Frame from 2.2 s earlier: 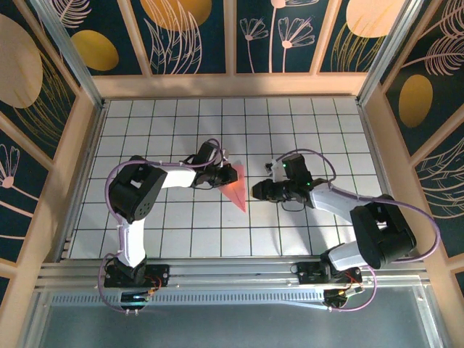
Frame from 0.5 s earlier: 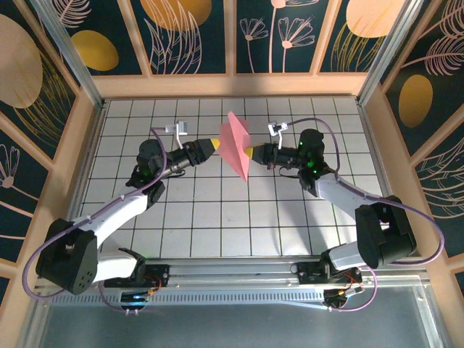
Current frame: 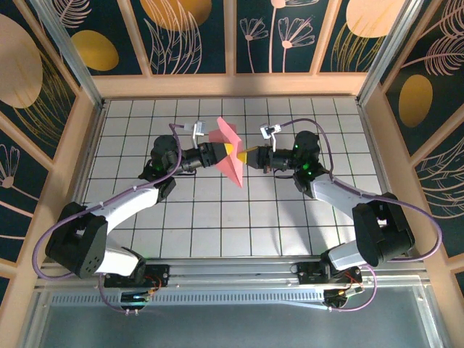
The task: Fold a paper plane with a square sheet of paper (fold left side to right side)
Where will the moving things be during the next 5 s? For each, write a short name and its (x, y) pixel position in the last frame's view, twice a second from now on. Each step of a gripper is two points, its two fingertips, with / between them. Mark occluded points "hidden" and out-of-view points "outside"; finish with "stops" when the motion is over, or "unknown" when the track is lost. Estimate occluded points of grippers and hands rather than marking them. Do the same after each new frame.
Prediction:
pink folded paper: (228, 152) (231, 145) (236, 143) (239, 143) (243, 143) (249, 140) (253, 154) (255, 168) (255, 172) stops
robot's left gripper: (230, 147)/(232, 147) (230, 144)/(230, 144) (235, 139)/(235, 139) (239, 141)/(239, 141) (225, 137)/(233, 137) (165, 140)/(184, 133) (147, 147)/(167, 135) (149, 149)/(169, 138) (153, 150)/(174, 139) (175, 156)/(193, 148) (220, 164)/(230, 158)
robot's right gripper: (238, 156)/(238, 156) (244, 154)/(246, 152) (245, 166)/(249, 161) (243, 155)/(245, 153) (247, 153)/(247, 153) (253, 141)/(253, 141) (258, 162)/(258, 162) (253, 180)/(254, 178) (247, 183)/(255, 176) (248, 167)/(267, 163) (275, 158)/(291, 165)

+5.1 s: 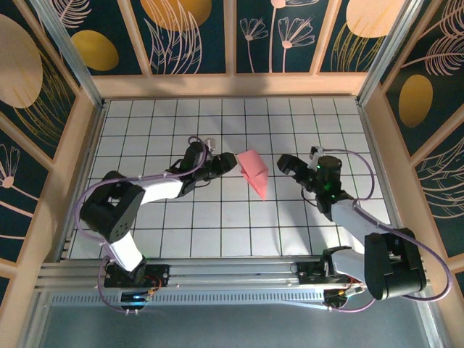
pink folded paper: (254, 172) (254, 172) (253, 173) (244, 182) (240, 187) (239, 189) (239, 189) (240, 189) stops
robot's left gripper: (225, 165)/(235, 160) (240, 163)/(248, 158) (243, 162)/(243, 162) (232, 168)/(232, 168) (233, 172)/(233, 172) (232, 175)/(232, 175) (220, 174)/(227, 174) (229, 190)/(240, 196) (236, 200)/(250, 210) (236, 203)/(243, 208) (239, 204)/(239, 205)
robot's right gripper: (279, 159)/(294, 168) (287, 155)/(296, 165) (285, 159)/(294, 165) (255, 177)/(264, 178) (243, 180)/(249, 179) (243, 172)/(246, 172) (248, 174)/(248, 174) (250, 174)/(250, 174) (250, 174)/(250, 175) (251, 176)/(251, 176) (253, 174)/(256, 176)

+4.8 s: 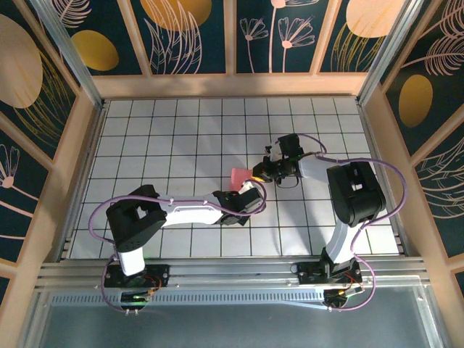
pink folded paper: (241, 190) (245, 188) (248, 187) (250, 186) stops
robot's left gripper: (238, 205)/(240, 206) (241, 198)/(241, 198) (247, 197)/(247, 197) (251, 199)/(251, 199) (251, 197)/(251, 197) (253, 197)/(253, 197) (252, 199)/(252, 199) (251, 201)/(253, 199) (247, 196)/(250, 193) stops
robot's right gripper: (251, 176)/(251, 176) (271, 158)/(278, 162) (276, 172)/(283, 176) (267, 180)/(273, 183) (258, 180)/(263, 183) (255, 180)/(261, 184) (254, 182)/(259, 186) stops

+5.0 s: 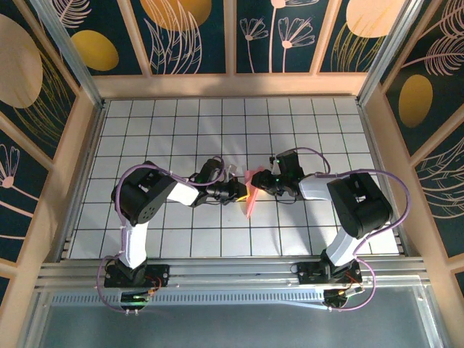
robot's left gripper: (248, 194)/(248, 194) (248, 194)/(248, 194) (249, 194)/(249, 194) (249, 195)/(249, 195) (249, 195)/(249, 195) (249, 195)/(249, 195) (249, 195)/(249, 195) (247, 193)/(251, 191) (241, 184)/(243, 184) (252, 199)/(253, 199) (253, 203)/(253, 203)

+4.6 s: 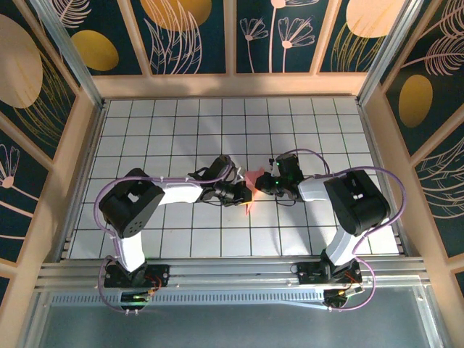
robot's right gripper: (256, 186)/(256, 186) (256, 186)/(256, 186) (256, 186)/(256, 186) (256, 186)/(256, 186) (256, 186)/(256, 186) (258, 183)/(258, 183) (252, 193)/(252, 193) (252, 194)/(252, 194) (252, 193)/(252, 193) (257, 184)/(258, 184) (263, 174)/(263, 174)

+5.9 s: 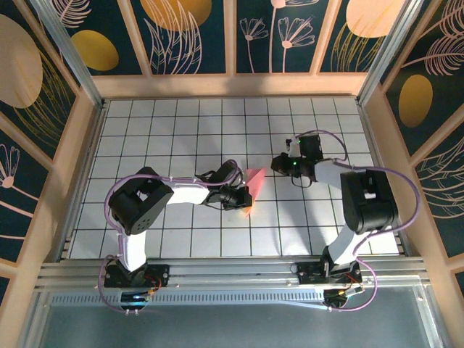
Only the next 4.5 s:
robot's left gripper: (250, 205)/(250, 205) (250, 205)/(250, 205) (250, 205)/(250, 205) (252, 202)/(252, 202) (251, 209)/(251, 209) (251, 212)/(251, 212) stops
robot's right gripper: (271, 166)/(271, 166) (253, 192)/(253, 193) (252, 196)/(252, 196) stops

